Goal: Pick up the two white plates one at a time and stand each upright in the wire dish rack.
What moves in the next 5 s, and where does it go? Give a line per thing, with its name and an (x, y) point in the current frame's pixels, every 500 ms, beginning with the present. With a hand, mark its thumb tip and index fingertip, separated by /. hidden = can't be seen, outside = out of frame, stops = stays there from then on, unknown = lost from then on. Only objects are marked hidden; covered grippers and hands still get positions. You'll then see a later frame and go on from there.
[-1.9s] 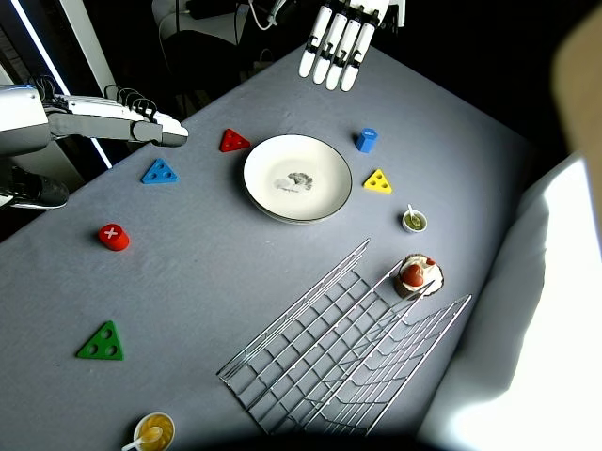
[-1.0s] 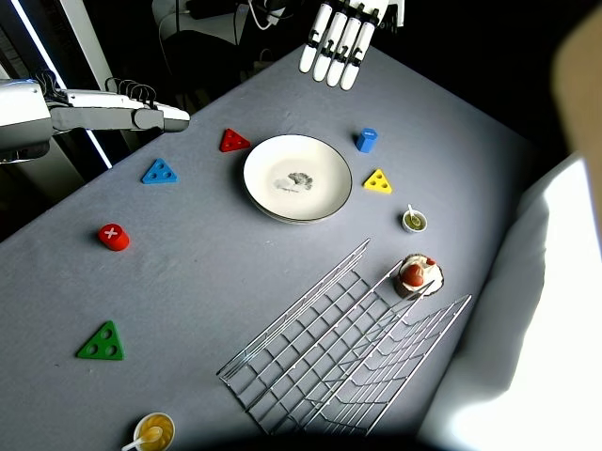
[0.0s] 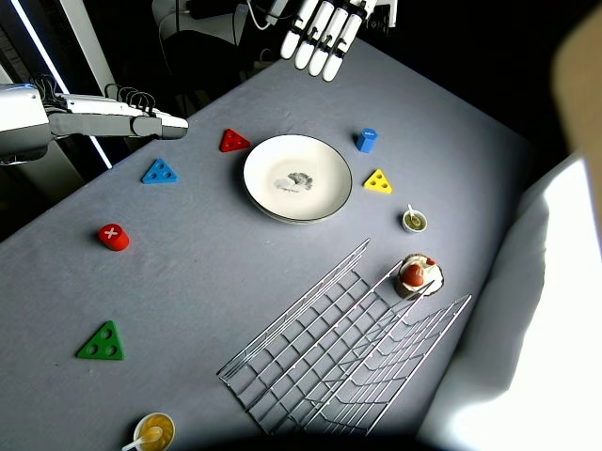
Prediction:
white plate with tree print: (297, 178) (297, 178) (297, 178) (297, 178) (297, 178) (297, 178) (297, 178) (297, 178) (294, 182) (287, 188) (281, 192)
left robot hand: (43, 153)/(182, 121) (43, 155)/(181, 122) (43, 156)/(180, 122) (44, 156)/(180, 122) (45, 157)/(181, 121) (66, 169)/(192, 133) (100, 189)/(211, 154) (134, 208)/(229, 174) (157, 217)/(246, 184) (177, 224)/(264, 189) (195, 230)/(280, 191)
right robot hand: (256, 0)/(286, 56) (250, 0)/(283, 64) (243, 23)/(263, 93) (249, 43)/(274, 114) (254, 64)/(285, 135) (258, 76)/(290, 145) (259, 81)/(290, 149) (260, 87)/(290, 153) (252, 95)/(284, 162) (240, 102)/(273, 171) (231, 107)/(264, 176)

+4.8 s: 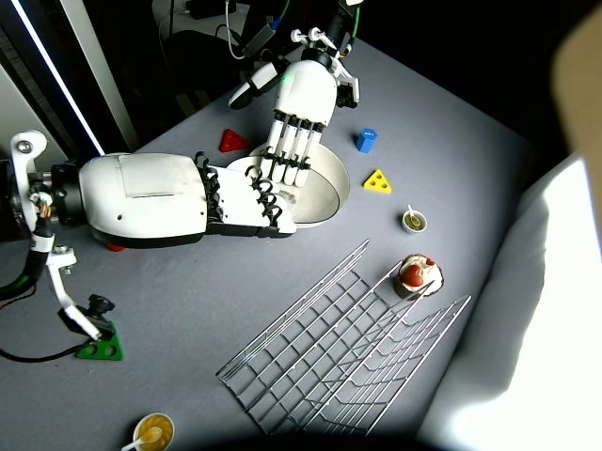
white plate with tree print: (281, 192) (281, 192) (281, 192) (281, 192) (281, 192) (282, 193) (283, 194) (283, 194) (282, 193) (289, 188) (295, 180)
left robot hand: (188, 228)/(276, 191) (206, 233)/(286, 190) (223, 239)/(297, 190) (231, 232)/(299, 187) (237, 222)/(299, 184) (239, 215)/(292, 182) (237, 210)/(280, 182) (239, 204)/(279, 179) (242, 197)/(281, 176) (248, 179)/(290, 161) (252, 153)/(298, 138)
right robot hand: (231, 106)/(264, 177) (229, 107)/(263, 176) (227, 109)/(263, 175) (226, 109)/(263, 175) (226, 109)/(263, 175) (226, 109)/(264, 175) (227, 110)/(264, 176) (245, 101)/(285, 167) (267, 89)/(310, 157) (294, 81)/(346, 145) (312, 71)/(371, 132)

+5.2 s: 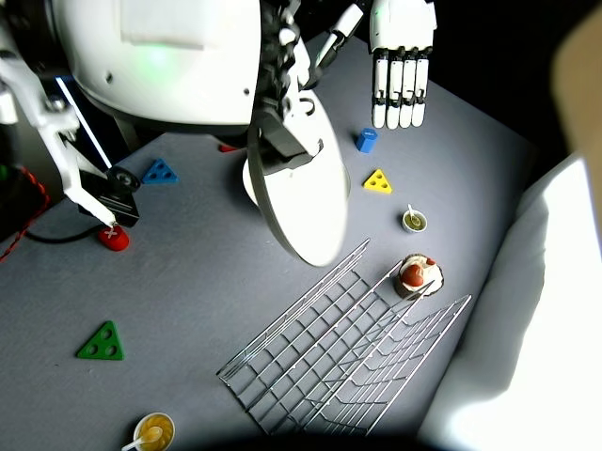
white plate with tree print: (297, 177) (307, 212) (320, 236) (337, 265) (344, 298) (347, 327) (354, 334) (364, 345) stops
left robot hand: (254, 141)/(301, 127) (269, 173)/(322, 159) (285, 196)/(341, 187) (303, 228)/(358, 226) (310, 253)/(363, 264) (320, 272)/(370, 293) (325, 272)/(376, 297) (345, 281)/(388, 311) (352, 289)/(390, 318) (358, 297)/(392, 325) (359, 308)/(389, 336)
right robot hand: (316, 67)/(378, 126) (316, 55)/(380, 115) (313, 52)/(376, 114) (306, 61)/(365, 124) (300, 58)/(354, 122) (288, 54)/(334, 119) (286, 57)/(330, 123) (281, 57)/(321, 124) (275, 56)/(310, 124) (269, 55)/(299, 124) (267, 57)/(293, 127)

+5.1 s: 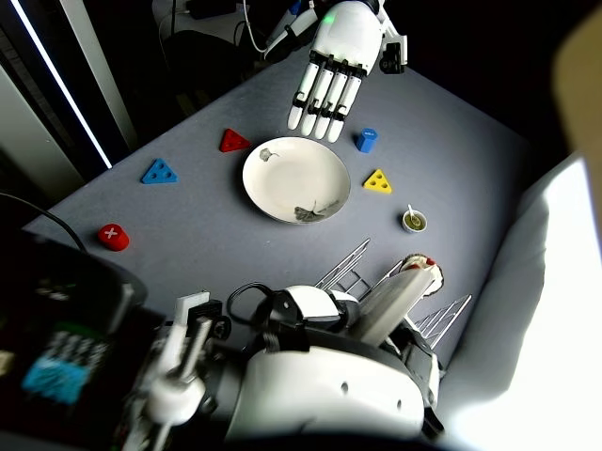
white plate with leaf print: (296, 180) (296, 180) (296, 180) (296, 180) (296, 180) hidden (300, 166) stops
left robot hand: (358, 310)/(388, 338) (351, 317)/(382, 345) (374, 293)/(405, 350) (393, 267)/(440, 342) (385, 207)/(467, 252) (338, 156)/(439, 142) (278, 194)/(379, 145) (253, 213)/(343, 151) (257, 195)/(329, 126) (250, 195)/(327, 139) (253, 190)/(325, 134)
right robot hand: (266, 57)/(292, 128) (262, 63)/(283, 131) (262, 68)/(282, 135) (263, 73)/(283, 140) (265, 80)/(287, 147) (267, 84)/(290, 151) stops

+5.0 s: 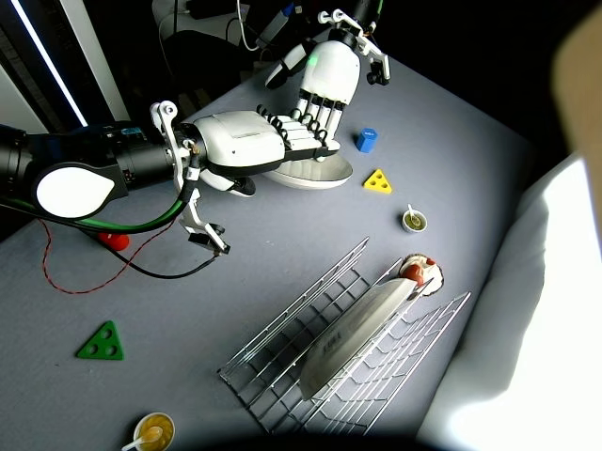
white plate with leaf print: (300, 166) (300, 166) (300, 166) (300, 171) (301, 178) (301, 184) (285, 152) (293, 132) (323, 157) (345, 183) (356, 204)
left robot hand: (253, 190)/(325, 134) (257, 192)/(318, 145) (261, 193)/(312, 156) (263, 187)/(306, 158) (264, 179)/(301, 158) (265, 171)/(296, 158) (259, 139)/(290, 127) (263, 117)/(303, 103) (293, 133)/(337, 124) (317, 155)/(362, 155) (324, 175)/(372, 177)
right robot hand: (268, 86)/(292, 152) (269, 86)/(292, 152) (269, 86)/(292, 152) (277, 82)/(306, 148) (286, 77)/(323, 142) (295, 72)/(340, 136) (306, 70)/(356, 133) (313, 62)/(357, 129) (319, 63)/(363, 121) (312, 58)/(358, 117) (306, 52)/(350, 114)

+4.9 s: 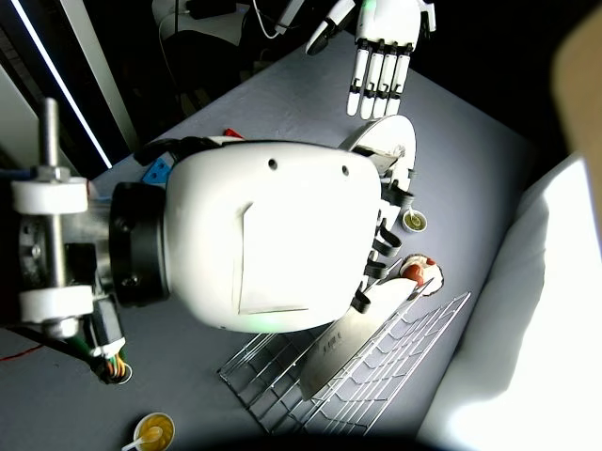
white plate with leaf print: (357, 202) (351, 213) (346, 224) (343, 236) (340, 253) (339, 265) (338, 276) (334, 285) (334, 292) (338, 294) (338, 295)
left robot hand: (326, 172)/(373, 174) (315, 186)/(364, 188) (305, 198)/(355, 201) (302, 208)/(349, 212) (303, 229)/(348, 235) (302, 240)/(345, 248) (300, 251)/(343, 262) (299, 264)/(339, 275) (305, 253)/(351, 274) (306, 191)/(386, 230) (285, 104)/(417, 154)
right robot hand: (309, 53)/(352, 114) (298, 51)/(340, 113) (291, 50)/(333, 114) (292, 55)/(335, 118) (274, 55)/(314, 122) (277, 53)/(318, 119) (278, 51)/(321, 117) (275, 51)/(317, 117) (273, 51)/(315, 117) stops

